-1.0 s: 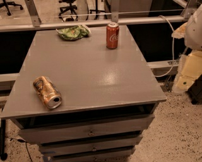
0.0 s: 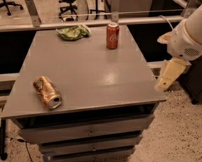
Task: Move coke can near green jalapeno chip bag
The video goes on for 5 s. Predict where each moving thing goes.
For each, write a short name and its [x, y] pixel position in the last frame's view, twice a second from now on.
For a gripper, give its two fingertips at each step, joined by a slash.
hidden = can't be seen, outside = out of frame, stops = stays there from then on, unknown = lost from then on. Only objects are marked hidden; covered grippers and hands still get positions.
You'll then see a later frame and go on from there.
red coke can: [112, 36] [112, 36] [112, 36] [112, 36] [112, 36] [112, 36] [116, 31] [114, 32] [112, 30] [106, 22] [98, 18]
robot gripper: [158, 89]/[158, 40] [140, 74]/[147, 35] [122, 59]/[135, 29] [113, 50]/[128, 26] [105, 45]/[119, 23] [106, 39]/[113, 27] [110, 32]/[114, 24] [108, 32]/[113, 24] [106, 31]/[110, 23] [99, 23]/[104, 16] [92, 19]/[96, 12]

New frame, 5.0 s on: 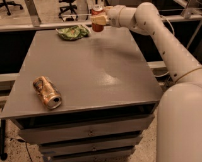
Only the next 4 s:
red coke can: [98, 18] [92, 22] [89, 25] [88, 28] [88, 28] stops
robot gripper: [92, 19]/[96, 12] [86, 22]/[91, 15] [83, 25]/[88, 18] [81, 27]/[86, 20] [82, 27]/[87, 21] [80, 29]/[91, 18] [83, 32]/[99, 16] [95, 30]/[114, 13] [118, 24]/[145, 6]

